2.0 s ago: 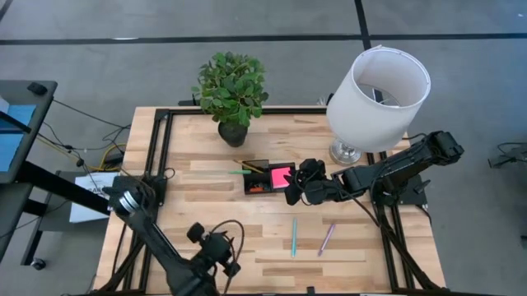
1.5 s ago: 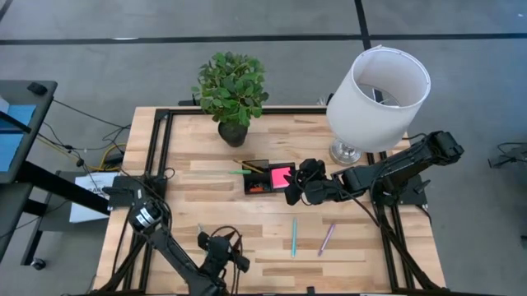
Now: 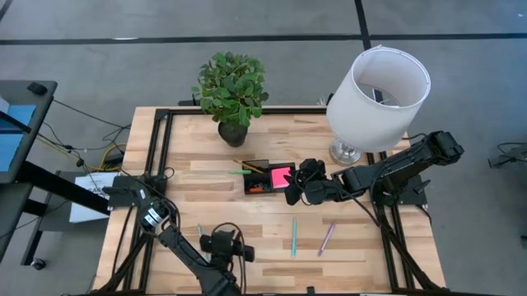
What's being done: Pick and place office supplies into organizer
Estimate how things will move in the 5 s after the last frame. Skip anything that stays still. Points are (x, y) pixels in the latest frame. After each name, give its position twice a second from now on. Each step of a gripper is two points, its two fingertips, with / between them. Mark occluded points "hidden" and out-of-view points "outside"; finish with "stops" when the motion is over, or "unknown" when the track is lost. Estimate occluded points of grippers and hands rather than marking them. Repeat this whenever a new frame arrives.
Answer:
robot's left gripper: (234, 228)/(239, 229) (249, 217)/(253, 218) (258, 203)/(262, 205) (266, 213)/(270, 216) (244, 244)/(247, 249) (217, 250)/(219, 256) (194, 201)/(195, 207) (198, 229)/(198, 234) (201, 229)/(201, 234) (203, 221)/(204, 226) (203, 226)/(204, 231)
robot's right gripper: (284, 176)/(288, 172) (284, 176)/(288, 172) (284, 176)/(288, 172) (284, 176)/(288, 172) (284, 176)/(288, 172) (284, 176)/(288, 172) (279, 182)/(283, 178) (269, 243)/(268, 236) (290, 249)/(292, 243) (293, 258)/(297, 255) (297, 256)/(300, 254)

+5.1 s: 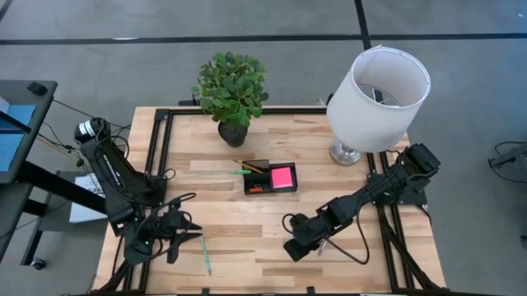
robot's left gripper: (203, 229)/(203, 234) (204, 226)/(204, 231) (210, 216)/(211, 220) (205, 231)/(206, 235) stops
robot's right gripper: (296, 256)/(299, 254) (291, 258)/(293, 256) (291, 250)/(295, 249) (295, 252)/(299, 253) (298, 253)/(302, 254) (289, 249)/(294, 250) (290, 257)/(294, 258) (289, 263)/(293, 264) (290, 262)/(295, 262) stops

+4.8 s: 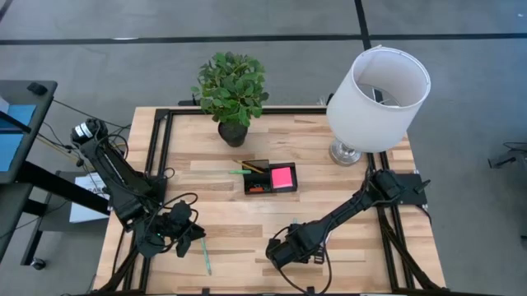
teal pen: (294, 237) (294, 237) (294, 237) (294, 237) (294, 237) (294, 237) (294, 237) (294, 236) hidden (282, 220) (284, 219)
robot's right gripper: (291, 259)/(295, 259) (291, 258)/(295, 259) (286, 258)/(290, 259) (287, 256)/(292, 257) (287, 257)/(291, 257) (287, 258)/(291, 259) (290, 257)/(292, 258) (291, 257)/(292, 257) (290, 254)/(290, 254) (288, 248)/(288, 248) (288, 236)/(288, 236)

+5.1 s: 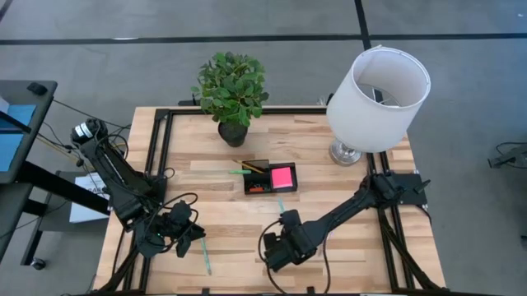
teal pen: (285, 218) (274, 206) (263, 173) hidden hidden hidden (278, 177) (276, 177) (272, 177) (266, 177) (260, 173)
robot's right gripper: (290, 235)/(290, 235) (290, 223)/(290, 223) (284, 191)/(284, 191) (283, 181)/(283, 181) (289, 189)/(289, 189) (290, 188)/(290, 188) (289, 187)/(289, 187) (283, 190)/(283, 190) (277, 186)/(277, 186) (269, 193)/(269, 193) (265, 187)/(265, 187)

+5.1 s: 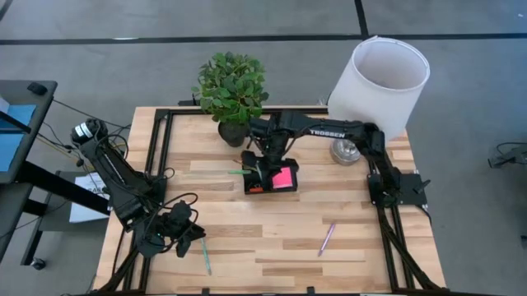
robot's left gripper: (205, 231)/(206, 235) (205, 231)/(206, 235) (205, 231)/(206, 235) (205, 231)/(206, 235) (205, 231)/(206, 235) (205, 231)/(206, 235) (205, 231)/(206, 235) (205, 231)/(205, 234) (207, 225)/(207, 229) (210, 214)/(211, 219) (213, 210)/(214, 214)
robot's right gripper: (263, 184)/(263, 184) (265, 179)/(266, 179) (265, 174)/(266, 174) (264, 178)/(265, 178) (260, 176)/(261, 176) (258, 178)/(264, 179) (265, 198)/(271, 196) (296, 211)/(302, 205) (311, 264)/(316, 257) (317, 288)/(320, 281) (312, 279)/(317, 273)

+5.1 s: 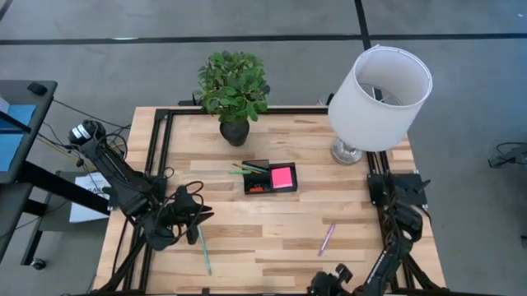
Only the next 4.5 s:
purple pen: (327, 239) (327, 239) (327, 239) (327, 239) (329, 240) (346, 243) (357, 243) stops
robot's right gripper: (311, 286)/(316, 280) (308, 259)/(313, 254) (317, 260)/(322, 256) (335, 256)/(342, 254) (319, 246)/(325, 244) (321, 247)/(328, 245) (337, 256)/(344, 253) (357, 266)/(363, 263) (357, 264)/(363, 260) (351, 245)/(357, 242)

